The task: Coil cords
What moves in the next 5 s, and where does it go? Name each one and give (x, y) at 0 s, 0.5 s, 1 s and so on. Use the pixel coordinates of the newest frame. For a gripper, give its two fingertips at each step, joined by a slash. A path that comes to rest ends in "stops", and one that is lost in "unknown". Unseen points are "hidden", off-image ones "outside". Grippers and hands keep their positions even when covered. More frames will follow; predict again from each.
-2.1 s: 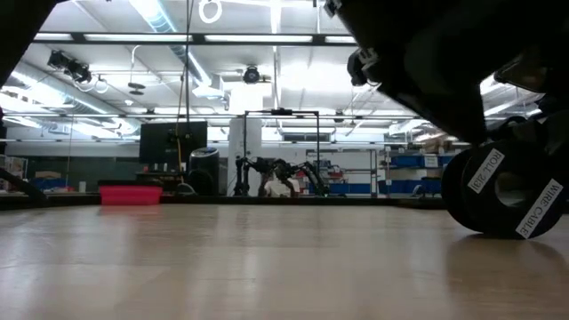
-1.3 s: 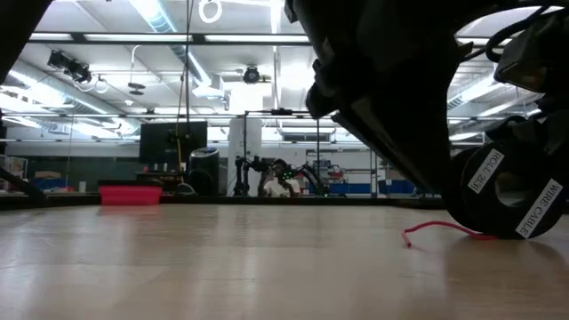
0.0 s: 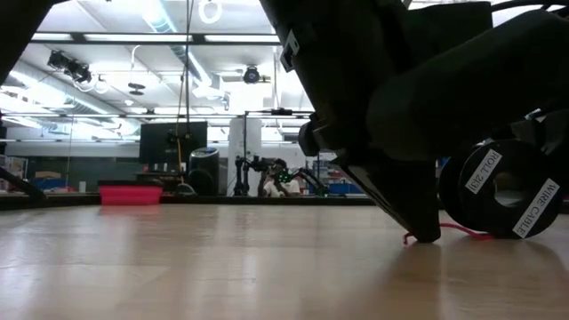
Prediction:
black wire spool: (501, 189) (489, 179) (501, 173) (498, 166) (496, 170) (495, 174) (494, 176) (498, 184) (496, 184) (492, 180) (490, 180)
red wire: (459, 222) (446, 180) (468, 163) hidden hidden hidden (501, 151) (504, 163) (508, 169) hidden hidden
robot's left gripper: (420, 249)/(420, 249) (387, 169)/(387, 169) (444, 143)/(444, 143) (477, 130)/(477, 130) (478, 141)/(486, 146) (477, 129)/(486, 136) (492, 117)/(504, 122) (506, 124)/(521, 129) (530, 139)/(549, 143) (546, 146)/(567, 150) (547, 147)/outside
robot's right gripper: (512, 205)/(512, 205) (506, 201)/(506, 201) (511, 201)/(511, 201) (503, 196)/(503, 196) (505, 199)/(505, 199) (504, 198)/(504, 198) stops

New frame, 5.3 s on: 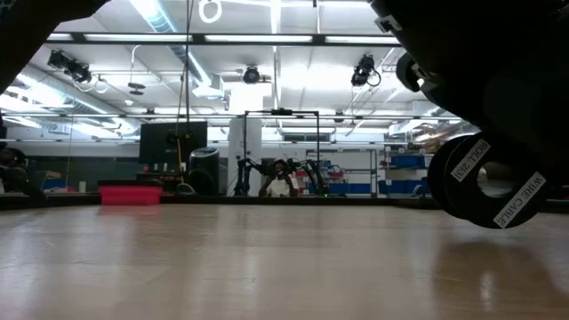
black wire spool: (489, 180) (485, 176) (487, 179) (499, 179) (489, 182) (480, 188) (462, 185) (463, 180) (464, 180) (463, 185) (459, 188)
red wire: hidden hidden hidden (487, 177) hidden hidden (450, 180) (453, 176) (453, 177) (451, 181) hidden
robot's left gripper: (547, 147)/(566, 155) (526, 136)/(543, 143) (532, 135)/(546, 140) outside (532, 148)/(543, 152) (533, 161)/(534, 161) (522, 171)/(522, 171) (527, 161)/(528, 161) (532, 160)/(532, 160) (530, 162)/(530, 162) (520, 162)/(530, 165)
robot's right gripper: (500, 197)/(500, 197) (497, 196)/(497, 196) (498, 196)/(498, 196) (499, 197)/(499, 197) (495, 196)/(495, 196) (510, 200)/(505, 200) (546, 171)/(524, 173) (526, 159)/(507, 159) (472, 139)/(458, 141) (465, 165)/(451, 165) (457, 171)/(456, 171)

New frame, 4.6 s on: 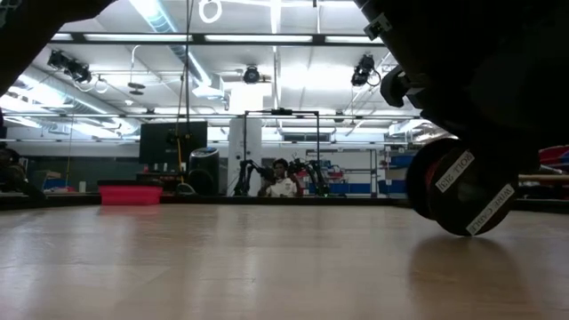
black wire spool: (462, 186) (458, 188) (448, 188) (441, 187) (442, 188) (444, 188) (445, 189) (445, 189) (445, 189) (435, 185) (420, 175)
red wire: (451, 182) hidden hidden (403, 215) (402, 216) (406, 218) (411, 219) (415, 212) (420, 189) (418, 176) hidden
robot's left gripper: (529, 162)/(529, 162) (510, 157)/(533, 164) (501, 150)/(548, 156) (545, 117)/outside (367, 193)/(400, 214) (298, 169)/(314, 192) (326, 188)/(341, 211) (342, 218)/(343, 218) (369, 155)/(369, 155) (416, 148)/(416, 148) (421, 129)/(421, 129)
robot's right gripper: (462, 164)/(450, 164) (457, 172)/(456, 172) (448, 170)/(448, 170) (441, 166)/(441, 166) (446, 171)/(446, 171) (447, 172)/(447, 172) (447, 172)/(447, 172) (448, 172)/(448, 172) (449, 173)/(449, 173) (438, 174)/(438, 174) (422, 164)/(422, 164)

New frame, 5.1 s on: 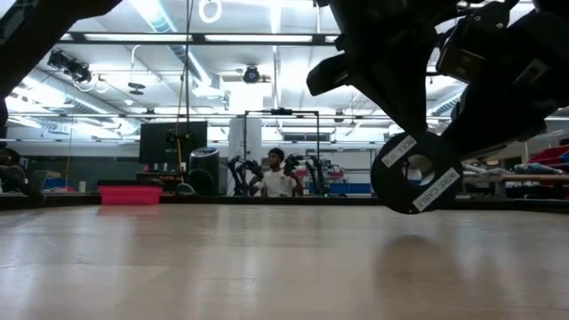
black wire spool: (417, 172) (404, 162) (400, 141) (387, 108) (371, 73) (360, 51) (359, 46) (363, 35) (377, 40) (427, 111) (478, 181)
red wire: hidden hidden hidden hidden hidden (374, 27) (365, 25) (355, 21) (359, 35) (419, 122) (480, 208)
robot's left gripper: (420, 130)/(420, 130) (421, 131)/(421, 131) (414, 95)/(414, 95) (400, 39)/(400, 39) (400, 22)/(403, 19) (396, 22)/(410, 12) outside outside outside (422, 1)/outside (418, 22)/(440, 13)
robot's right gripper: (419, 165)/(419, 165) (408, 160)/(408, 160) (404, 133)/(404, 133) (395, 89)/(395, 89) (379, 64)/(379, 64) (378, 64)/(378, 64) (375, 49)/(375, 49) (377, 26)/(377, 26) (389, 46)/(389, 46) (445, 133)/(445, 133) (486, 184)/(486, 184)

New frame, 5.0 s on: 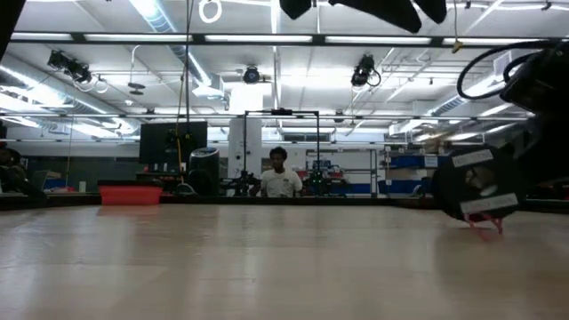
black wire spool: (478, 181) (480, 174) (467, 150) (494, 138) (516, 128) (511, 119) (478, 132) (429, 154) (427, 153) (423, 149) (431, 131)
red wire: (480, 208) (511, 199) (509, 178) (506, 153) (505, 135) (503, 132) (485, 148) (448, 170) (441, 165) (437, 159) (440, 140)
robot's left gripper: (418, 22)/(440, 13) (450, 107)/(480, 96) (465, 143)/(495, 129) (441, 150)/(464, 147) (439, 140)/(460, 137) (459, 121)/(476, 118) (445, 130)/(445, 130) (405, 148)/(405, 148) (404, 149)/(404, 149) (400, 147)/(400, 147) (417, 123)/(417, 123)
robot's right gripper: (486, 184)/(486, 184) (491, 180)/(491, 180) (475, 162)/(475, 162) (513, 165)/(513, 165) (524, 153)/(524, 153) (505, 129)/(505, 129) (486, 126)/(474, 132) (487, 158)/(475, 162) (502, 204)/(491, 206) (490, 205)/(489, 205) (455, 163)/(455, 163)

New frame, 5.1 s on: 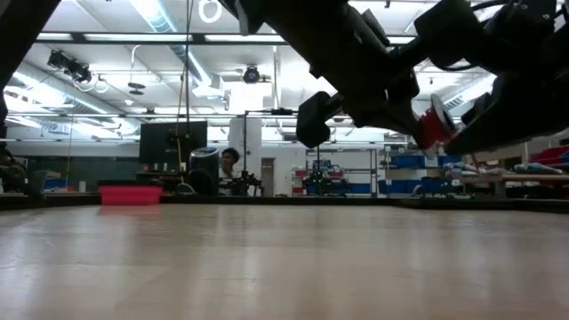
black wire spool: (433, 127) (425, 142) (426, 150) (427, 158) (430, 167) (432, 174) (469, 182) (452, 186) (442, 188) stops
red wire: (441, 135) (431, 146) (429, 152) (427, 158) (429, 165) (432, 170) (469, 169) (451, 174) (441, 177) stops
robot's left gripper: (415, 126)/(415, 126) (406, 143)/(406, 143) (409, 147)/(409, 147) (401, 159)/(401, 159) (406, 174)/(406, 174) (416, 170)/(416, 170) (433, 173)/(433, 173) (404, 186)/(404, 186) (405, 185)/(405, 185) stops
robot's right gripper: (450, 154)/(450, 154) (434, 143)/(434, 143) (409, 125)/(409, 125) (420, 120)/(420, 120) (431, 135)/(431, 135) (438, 150)/(438, 150) (448, 167)/(446, 168) (482, 162)/(476, 163) (479, 112)/(468, 117) (479, 101)/(464, 106) (465, 123)/(455, 126)

